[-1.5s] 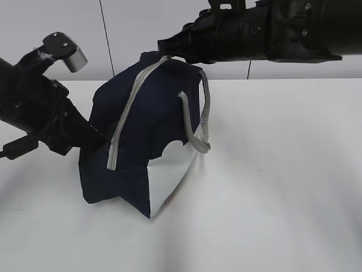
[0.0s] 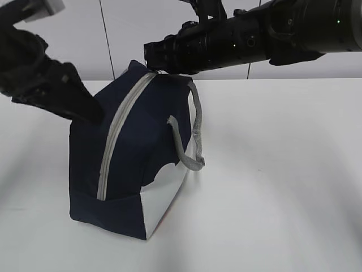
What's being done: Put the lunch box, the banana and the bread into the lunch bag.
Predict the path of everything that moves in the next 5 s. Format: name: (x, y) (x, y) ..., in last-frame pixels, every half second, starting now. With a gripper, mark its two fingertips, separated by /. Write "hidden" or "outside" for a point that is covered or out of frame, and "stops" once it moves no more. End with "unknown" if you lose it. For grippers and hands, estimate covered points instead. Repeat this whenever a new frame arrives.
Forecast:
navy and white lunch bag: (130, 152) (128, 154) (126, 153) (120, 149) (118, 144) (108, 143) (104, 144) (104, 144) (104, 149) (105, 157) (103, 159)
robot's left gripper: (94, 110)/(113, 109) (112, 71)/(131, 66) (130, 94)/(137, 92) (127, 88)/(127, 88) (127, 82)/(127, 82) (119, 75)/(119, 75) (117, 75)/(117, 75) (117, 75)/(117, 75) (120, 85)/(120, 85) (122, 96)/(124, 97) (109, 81)/(126, 82)
robot's right gripper: (153, 61)/(153, 61) (153, 64)/(153, 64) (155, 63)/(155, 63) (168, 56)/(168, 56) (180, 51)/(180, 51) (182, 74)/(182, 74) (182, 89)/(182, 89) (173, 92)/(183, 94) (166, 70)/(183, 70) (196, 47)/(214, 46) (208, 48)/(226, 46)

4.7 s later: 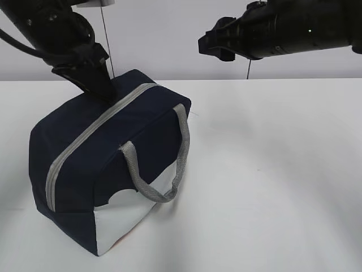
navy and white lunch bag: (106, 159) (102, 158) (101, 158) stops
robot's left gripper: (120, 95)/(127, 96) (89, 72)/(109, 73) (8, 73)/(31, 71) outside outside stops
robot's right gripper: (202, 46)/(220, 44) (210, 48)/(228, 46) (219, 45)/(239, 43) (242, 32)/(264, 29) (252, 49)/(274, 46) (271, 41)/(295, 37) (273, 43)/(296, 40) (273, 44)/(296, 40) (276, 42)/(300, 39) (276, 43)/(300, 39) (276, 48)/(299, 38)

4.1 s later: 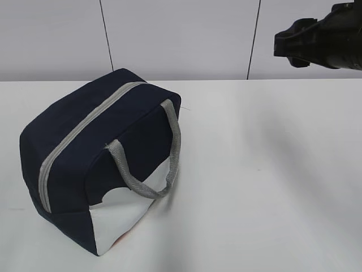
robot's right gripper: (276, 42)/(300, 39) (275, 43)/(299, 39) (278, 50)/(301, 40) (280, 92)/(300, 80) (304, 79)/(327, 66) (345, 76)/outside outside/(274, 3) outside stops

